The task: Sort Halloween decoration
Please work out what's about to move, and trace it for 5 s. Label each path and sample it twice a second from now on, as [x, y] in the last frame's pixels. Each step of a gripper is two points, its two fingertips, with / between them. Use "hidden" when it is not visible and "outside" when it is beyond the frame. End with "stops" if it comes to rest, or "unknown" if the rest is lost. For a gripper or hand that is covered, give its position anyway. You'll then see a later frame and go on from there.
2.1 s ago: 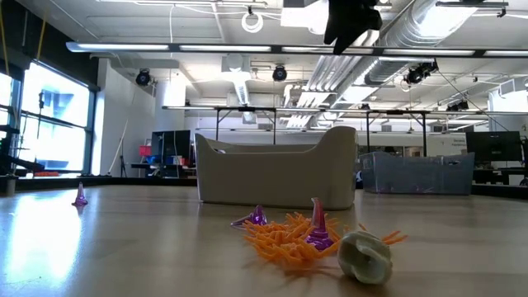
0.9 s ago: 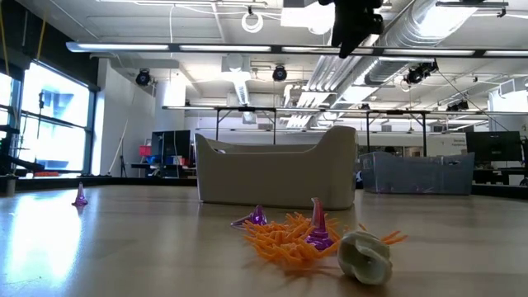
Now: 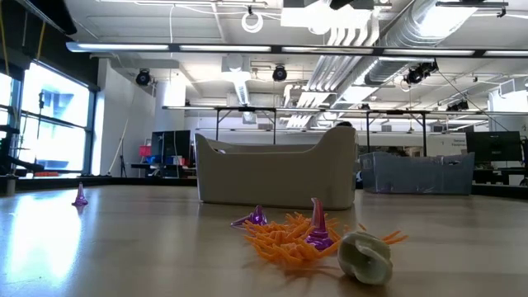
robot's left gripper: [77, 35]/[75, 32] [84, 91]/[85, 87] [87, 160]/[91, 157] [79, 166]/[86, 164] [82, 181]/[93, 181] [77, 183]/[90, 181] [61, 205]/[75, 206] [76, 203]/[90, 203] [84, 204]/[91, 204] [77, 206]/[77, 206] [89, 199]/[89, 199]
robot's right gripper: outside/[334, 10] outside/[380, 10] outside/[375, 10] stops

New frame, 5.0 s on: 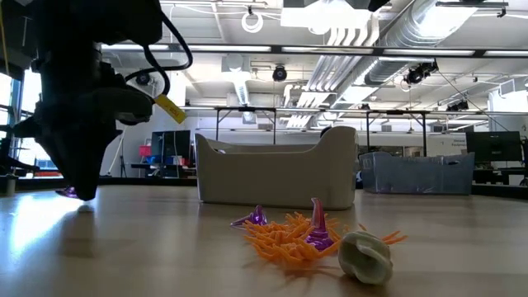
purple miniature witch hat: [70, 192] [83, 186] hidden hidden hidden hidden hidden hidden hidden hidden hidden
robot's left gripper: [89, 199]/[89, 199] [133, 162]/[133, 162] [219, 43]/[219, 43] outside outside outside outside outside stops
robot's right gripper: outside/[372, 12] outside/[369, 10] outside outside outside outside outside outside outside outside outside

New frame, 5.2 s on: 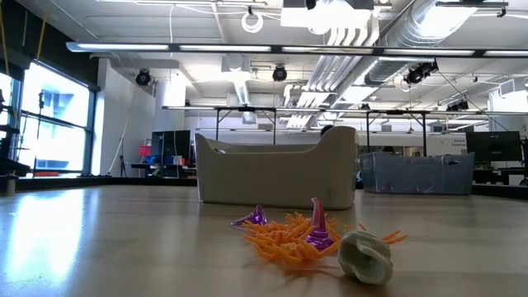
robot's left gripper: outside outside outside outside outside outside outside outside outside [212, 13]/[219, 11] [191, 25]/[197, 24]
robot's right gripper: outside outside outside [301, 41]/[301, 41] [368, 76]/[368, 76] [404, 128]/[404, 128] [416, 171]/[416, 171] [417, 176]/[417, 176] [419, 160]/[427, 161] [407, 40]/[414, 48] [472, 12]/[483, 24]

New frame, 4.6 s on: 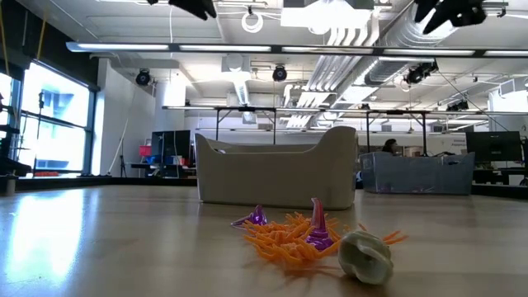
small off-white toy skull: hidden hidden hidden hidden hidden hidden hidden hidden [477, 68] [358, 43] hidden
robot's left gripper: [207, 20]/[213, 18] [184, 28]/[189, 27] [142, 41]/[146, 37] [174, 5]/outside [180, 11]/[183, 2] [183, 17]/[187, 9] stops
robot's right gripper: [416, 24]/[424, 34] [508, 23]/[519, 34] outside outside outside outside outside outside [497, 71]/[499, 75] [367, 42]/[368, 46] outside

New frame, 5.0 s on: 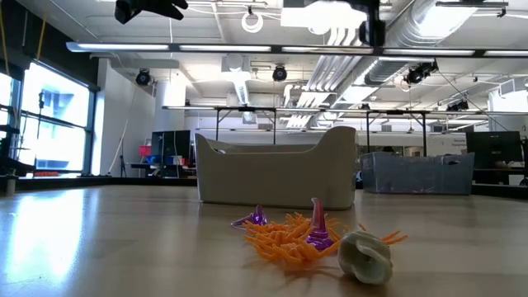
small off-white toy skull: hidden [266, 17] [272, 43] [275, 87] hidden hidden [285, 148] hidden hidden hidden hidden
robot's right gripper: outside outside/[282, 2] [281, 44]/[282, 46] [285, 101]/[286, 103] [285, 152]/[286, 152] [279, 157]/[281, 159] [287, 100]/[291, 107] [331, 33]/[335, 38] [367, 25]/[373, 31] [415, 63]/[421, 83] outside

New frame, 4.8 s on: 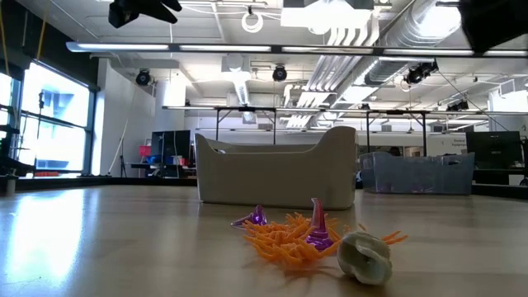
robot's left gripper: [177, 21]/[180, 12] [185, 16]/[189, 7] [193, 5]/outside [193, 5]/outside [193, 5]/outside [193, 5]/outside [191, 8]/outside [195, 14]/[200, 5] [202, 29]/[207, 20] stops

